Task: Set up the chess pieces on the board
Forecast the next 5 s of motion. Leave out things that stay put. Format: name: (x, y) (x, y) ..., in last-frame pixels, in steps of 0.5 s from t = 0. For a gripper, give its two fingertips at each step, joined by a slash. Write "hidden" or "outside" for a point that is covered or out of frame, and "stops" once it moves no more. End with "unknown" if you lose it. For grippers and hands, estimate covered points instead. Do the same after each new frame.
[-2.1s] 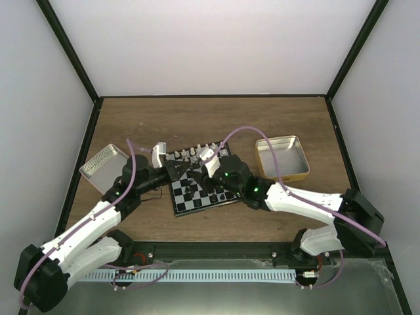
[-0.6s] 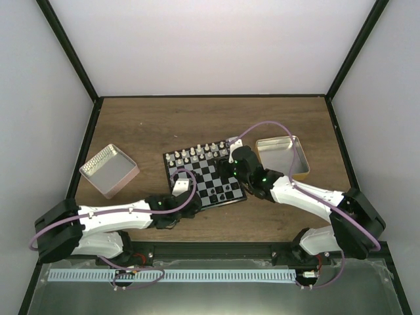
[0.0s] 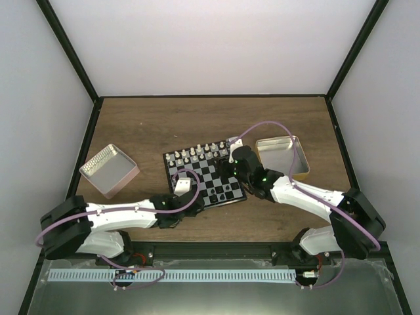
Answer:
robot's left gripper: (188, 200)/(190, 200) (186, 199)/(193, 200) (176, 182)/(186, 181) (184, 195)/(191, 194) (187, 202)/(194, 202) (188, 202)/(194, 202) (187, 203)/(191, 203) (186, 202)/(193, 203) (172, 180)/(182, 179) (162, 179)/(172, 176) (162, 180)/(172, 177)
robot's right gripper: (212, 159)/(226, 156) (212, 159)/(225, 156) (206, 164)/(218, 161) (201, 174)/(211, 171) (201, 174)/(211, 172) (201, 174)/(211, 172) (201, 174)/(211, 172) (201, 174)/(211, 172) (196, 175)/(205, 171) (193, 180)/(201, 177) (195, 179)/(201, 176)

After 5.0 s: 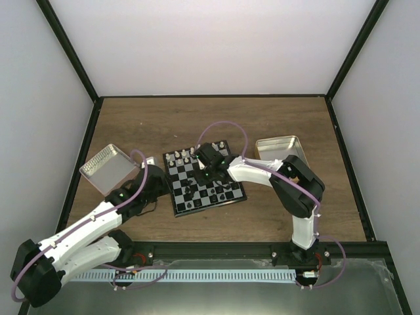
tall black chess piece: (198, 177) (198, 177) (199, 177) (195, 174) (191, 171) (189, 170) (192, 175) hidden hidden hidden hidden
robot's left gripper: (162, 180)/(172, 177) (163, 180)/(172, 176) (169, 177)/(180, 172) (183, 171)/(191, 166) (185, 167)/(188, 164) (184, 167)/(186, 166) (186, 168)/(188, 168) (199, 179)/(202, 180) (203, 187)/(206, 188) (204, 193)/(207, 194) (203, 195)/(206, 195)
robot's right gripper: (195, 178)/(201, 176) (195, 178)/(199, 177) (198, 174)/(202, 173) (192, 172)/(195, 170) (190, 172)/(192, 170) (191, 172)/(198, 167) (217, 159)/(229, 159) (225, 160)/(237, 161) stops

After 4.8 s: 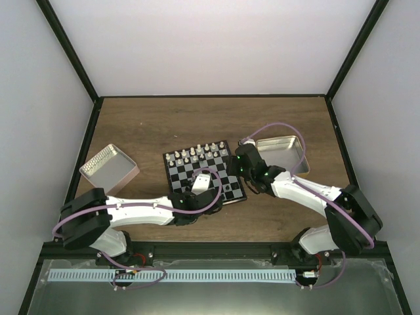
robot's left gripper: (203, 194)/(206, 195) (203, 195)/(207, 195) (201, 193)/(209, 195) (200, 187)/(212, 189) (179, 176)/(192, 174) (162, 179)/(174, 175) stops
robot's right gripper: (226, 160)/(238, 161) (226, 160)/(238, 161) (227, 160)/(238, 162) (226, 161)/(238, 162) (212, 162)/(223, 161) (198, 162)/(207, 161) (199, 160)/(208, 160) (199, 159)/(207, 159) (199, 159)/(207, 159) (201, 161)/(208, 161) (201, 162)/(208, 161)

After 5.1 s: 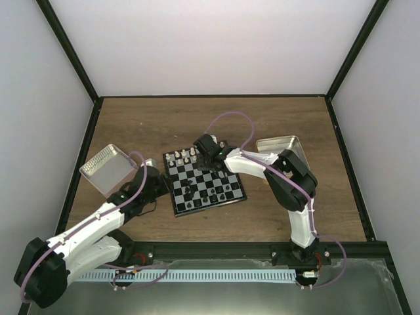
black chess piece: (202, 170) hidden hidden hidden hidden (191, 167) (187, 170) (187, 170) (195, 173) (204, 176) hidden
robot's left gripper: (162, 181)/(173, 177) (162, 182)/(173, 177) (162, 182)/(174, 177) (162, 182)/(174, 177) (162, 181)/(174, 176) (174, 167)/(183, 162) (184, 164)/(187, 162) (187, 166)/(187, 166) (175, 160)/(176, 159) (200, 171)/(201, 172) (233, 182)/(235, 183)
robot's right gripper: (201, 162)/(207, 161) (198, 168)/(204, 166) (197, 172)/(203, 168) (197, 176)/(201, 170) (201, 176)/(203, 173) (190, 168)/(192, 165) (188, 174)/(189, 170) (188, 174)/(189, 170) (194, 168)/(203, 158) (230, 146)/(241, 148) (239, 146)/(250, 150)

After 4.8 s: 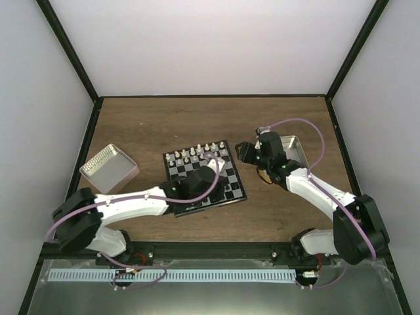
robot's left gripper: (225, 178)/(227, 179) (236, 190)/(238, 191) (237, 189)/(240, 191) (237, 187)/(242, 191) (226, 170)/(236, 175) (182, 175)/(196, 174) (182, 184)/(189, 183) (185, 183)/(190, 182) (186, 184)/(188, 184) (181, 181)/(183, 181) (177, 190)/(180, 190)
robot's right gripper: (236, 146)/(247, 150) (248, 147)/(259, 151) (248, 147)/(259, 152) (247, 147)/(258, 152) (239, 151)/(250, 154) (234, 153)/(244, 156) stops

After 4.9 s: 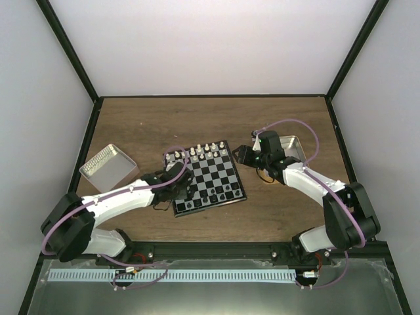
robot's left gripper: (177, 189)/(179, 189) (178, 194)/(181, 194) (176, 184)/(186, 183) (158, 172)/(168, 168) (146, 179)/(155, 173) (146, 179)/(155, 174) (147, 179)/(156, 174) (151, 179)/(161, 173) (170, 171)/(175, 166) (176, 167)/(177, 166) (175, 169)/(176, 169)
robot's right gripper: (232, 153)/(242, 155) (232, 153)/(242, 155) (232, 152)/(242, 155) (200, 164)/(209, 160) (179, 185)/(184, 177) (185, 187)/(189, 181) (186, 185)/(188, 182) (186, 181)/(188, 179) (180, 172)/(182, 169) (177, 172)/(179, 169) (177, 175)/(182, 166)

